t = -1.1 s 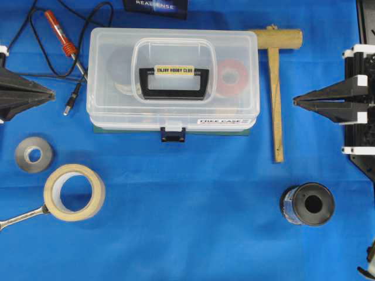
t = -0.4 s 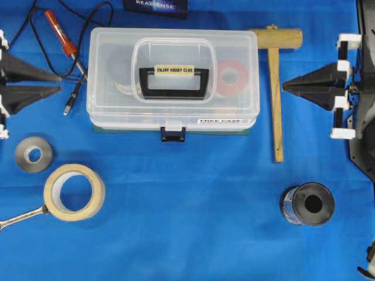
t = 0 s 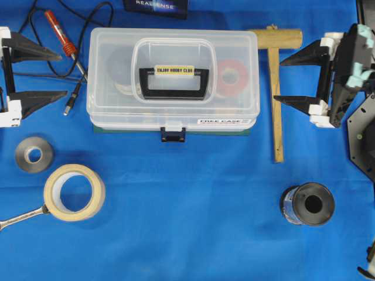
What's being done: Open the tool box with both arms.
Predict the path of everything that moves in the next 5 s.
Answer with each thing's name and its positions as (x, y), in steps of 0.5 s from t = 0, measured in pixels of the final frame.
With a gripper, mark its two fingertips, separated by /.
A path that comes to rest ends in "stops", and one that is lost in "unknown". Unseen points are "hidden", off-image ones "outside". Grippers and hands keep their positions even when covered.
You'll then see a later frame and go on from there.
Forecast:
clear plastic tool box: (173, 80) (173, 80) (173, 80) (173, 80) (173, 77) (173, 73) (172, 70) (172, 67) stops
robot's left gripper: (59, 54)/(67, 98) (74, 58)/(84, 98) (83, 60)/(93, 99) (82, 57)/(93, 96) (77, 43)/(89, 83) (73, 30)/(88, 71) (66, 10)/(85, 49) outside/(86, 30) outside/(87, 17) outside outside
robot's right gripper: (275, 100)/(285, 60) (264, 97)/(275, 59) (256, 95)/(267, 57) (255, 92)/(266, 55) (258, 84)/(270, 45) (261, 78)/(273, 37) (261, 61)/(277, 20) (264, 39)/(283, 0) (262, 24)/outside (262, 7)/outside outside

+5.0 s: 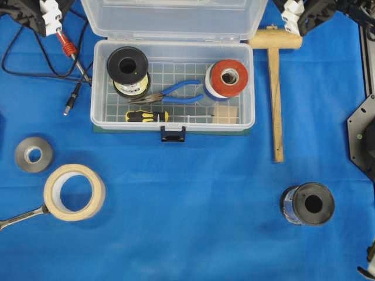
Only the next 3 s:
robot's left gripper: outside outside outside outside outside (67, 21)/(83, 62) (78, 88)/(77, 134)
robot's right gripper: outside outside outside outside outside (265, 66)/(281, 27) (265, 141)/(265, 98)

